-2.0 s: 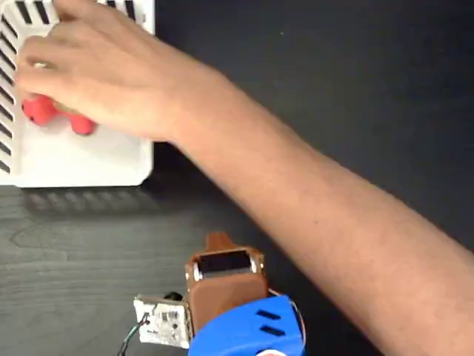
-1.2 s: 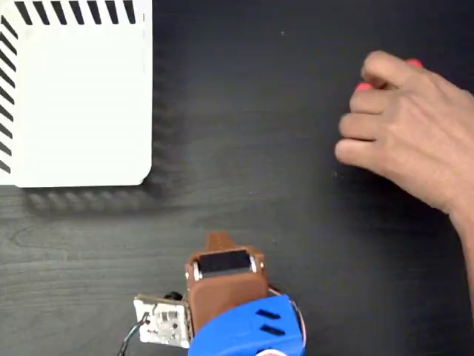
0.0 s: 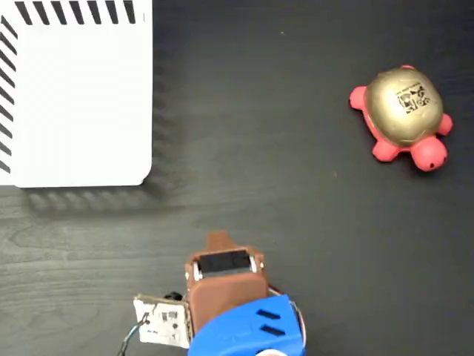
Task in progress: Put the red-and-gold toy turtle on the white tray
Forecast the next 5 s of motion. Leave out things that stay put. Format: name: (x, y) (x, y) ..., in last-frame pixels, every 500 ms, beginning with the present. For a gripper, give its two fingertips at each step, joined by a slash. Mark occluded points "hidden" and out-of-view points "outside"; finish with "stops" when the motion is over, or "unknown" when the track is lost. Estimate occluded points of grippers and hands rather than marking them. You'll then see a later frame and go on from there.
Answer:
robot gripper: (217, 233)/(218, 238) (217, 233)/(218, 238) (217, 233)/(218, 238) (217, 233)/(218, 238) (217, 233)/(218, 238) (244, 215)/(244, 220) (272, 197)/(270, 203) (345, 108)/(333, 133) (419, 40)/(381, 121) (429, 54)/(385, 127) (427, 60)/(385, 130)

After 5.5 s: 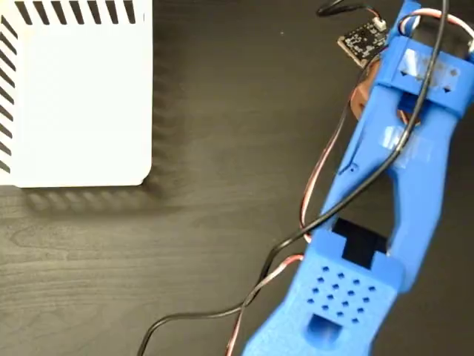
red-and-gold toy turtle: (404, 116) (404, 116) (408, 113) (415, 110) (336, 95) (165, 83) (101, 76) (78, 71) (65, 92) (73, 96) hidden
robot gripper: (425, 65)/(385, 133) (418, 80)/(385, 133) (421, 78)/(390, 131) (428, 72)/(396, 128) (341, 56)/(322, 115) (150, 46)/(159, 112) (83, 40)/(100, 105) (58, 34)/(76, 100) (39, 46)/(62, 121) (43, 44)/(63, 127) (96, 79)/(109, 134)

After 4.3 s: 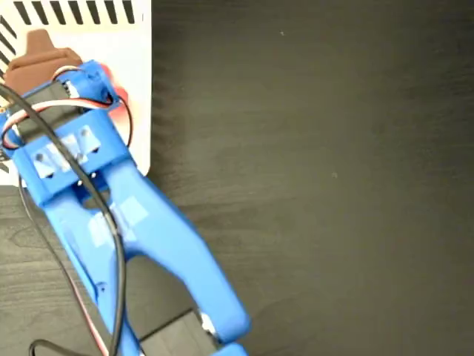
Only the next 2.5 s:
robot gripper: (37, 32)/(61, 125) (61, 68)/(75, 132) (167, 102)/(176, 138) (203, 175)/(207, 192) (225, 222)/(225, 228) (223, 230)/(224, 236)

